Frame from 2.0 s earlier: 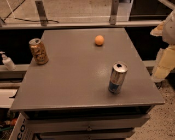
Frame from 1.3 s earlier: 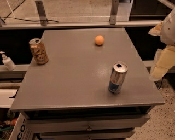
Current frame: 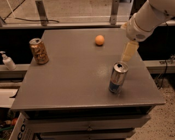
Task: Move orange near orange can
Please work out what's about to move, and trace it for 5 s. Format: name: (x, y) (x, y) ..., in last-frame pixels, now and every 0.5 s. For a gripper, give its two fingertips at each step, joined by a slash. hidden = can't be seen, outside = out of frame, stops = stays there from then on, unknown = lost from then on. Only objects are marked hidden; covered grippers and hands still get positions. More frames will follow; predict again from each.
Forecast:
orange fruit: (99, 40) (99, 40) (99, 40) (99, 40) (99, 40) (99, 40) (99, 40) (99, 40) (100, 39) (99, 37) (96, 37)
robot gripper: (123, 62)/(121, 27) (117, 57)/(117, 25) (114, 56)/(116, 25) (110, 54)/(114, 26) (104, 53)/(110, 28) (102, 52)/(108, 30) (99, 50)/(107, 30) (98, 47)/(102, 36) (99, 45)/(101, 37) (98, 44)/(100, 37) (95, 44)/(97, 37)

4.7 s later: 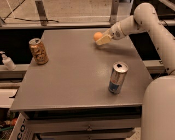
orange fruit: (98, 37) (94, 38) (89, 41) (81, 45) (72, 48) (65, 50) (61, 52) (58, 55) (55, 55) (53, 55) (52, 55)
robot gripper: (97, 43)/(100, 36) (94, 45)/(96, 37) (88, 48)/(90, 40) (81, 52)/(83, 44) (73, 55)/(74, 46) (66, 58)/(67, 48) (62, 60)/(63, 50) (60, 62)/(60, 52) (57, 62)/(57, 52) (55, 63)/(56, 52) (54, 62)/(55, 52)

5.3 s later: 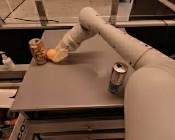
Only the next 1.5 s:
robot gripper: (54, 61)/(54, 51) (56, 65)/(56, 46) (61, 62)/(62, 39) (68, 54)/(69, 31)

